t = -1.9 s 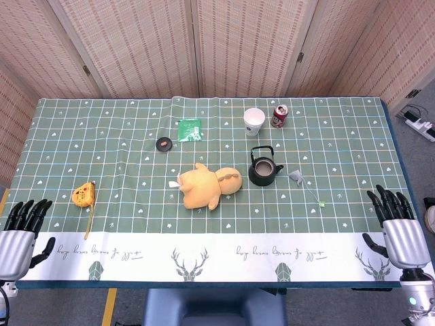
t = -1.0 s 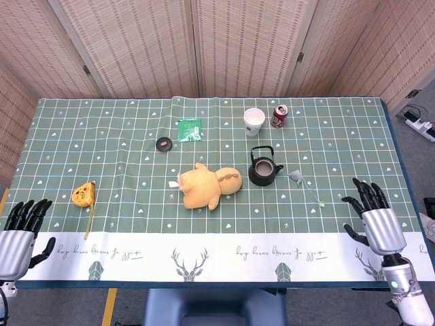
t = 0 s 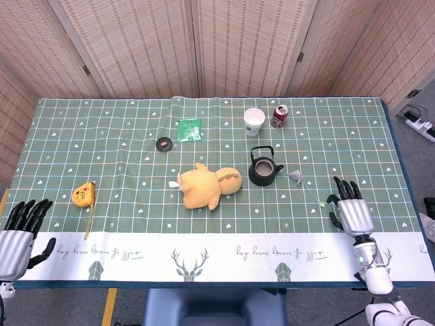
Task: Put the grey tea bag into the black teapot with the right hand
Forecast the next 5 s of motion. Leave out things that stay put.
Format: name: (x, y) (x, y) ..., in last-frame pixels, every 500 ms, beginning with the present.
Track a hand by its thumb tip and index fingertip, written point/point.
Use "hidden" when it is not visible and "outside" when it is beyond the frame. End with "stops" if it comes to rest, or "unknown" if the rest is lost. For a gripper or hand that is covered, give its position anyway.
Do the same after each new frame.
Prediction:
grey tea bag: (296, 177) (296, 177) (296, 177) (296, 177) (296, 177) (296, 177) (297, 178) (298, 179) (299, 181) (312, 200) (301, 187)
right robot hand: (331, 213)/(328, 202) (330, 213)/(328, 202) (324, 211)/(321, 200) (322, 209)/(319, 200) (321, 208)/(319, 200) (322, 207)/(319, 202) (324, 207)/(323, 204) (326, 207)/(326, 204) (326, 195)/(325, 193) (326, 178)/(326, 175) (316, 164)/(315, 161)

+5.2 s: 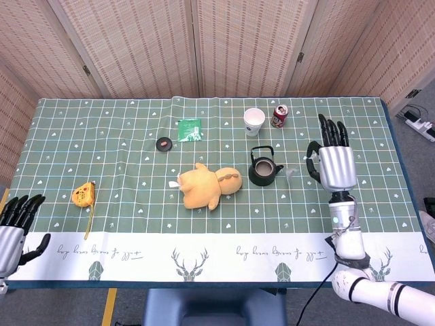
grey tea bag: (291, 173) (273, 162) (268, 168) (264, 167) hidden (265, 168) (265, 168) hidden hidden (264, 168) (264, 168)
left robot hand: (48, 235)/(45, 198) (46, 233)/(41, 196) (40, 232)/(33, 194) (38, 233)/(31, 195) (37, 234)/(29, 195) (37, 234)/(29, 195) (37, 233)/(30, 195) (38, 233)/(31, 195) (38, 233)/(31, 196) (36, 233)/(28, 196) (31, 234)/(22, 196)
right robot hand: (309, 160)/(308, 156) (291, 149)/(290, 145) (277, 144)/(277, 141) (267, 151)/(266, 147) (251, 169)/(249, 167) (246, 185)/(244, 182) (247, 190)/(243, 185) (257, 192)/(250, 173) (273, 189)/(263, 159) (279, 182)/(272, 156) (273, 184)/(269, 160)

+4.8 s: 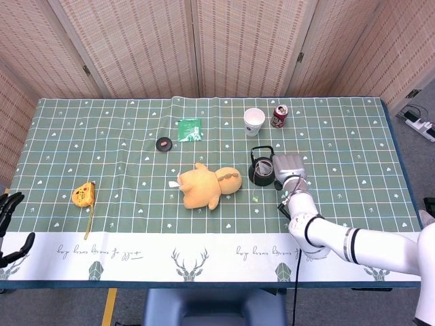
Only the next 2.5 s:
left robot hand: (33, 234)/(24, 196) (30, 234)/(20, 196) (28, 234)/(17, 196) (27, 234)/(16, 196) (30, 236)/(21, 199) (42, 240)/(36, 204)
right robot hand: (276, 183)/(271, 158) (270, 185)/(265, 163) (265, 187)/(262, 167) (266, 188)/(263, 167) (286, 185)/(278, 156) (338, 211)/(334, 175)

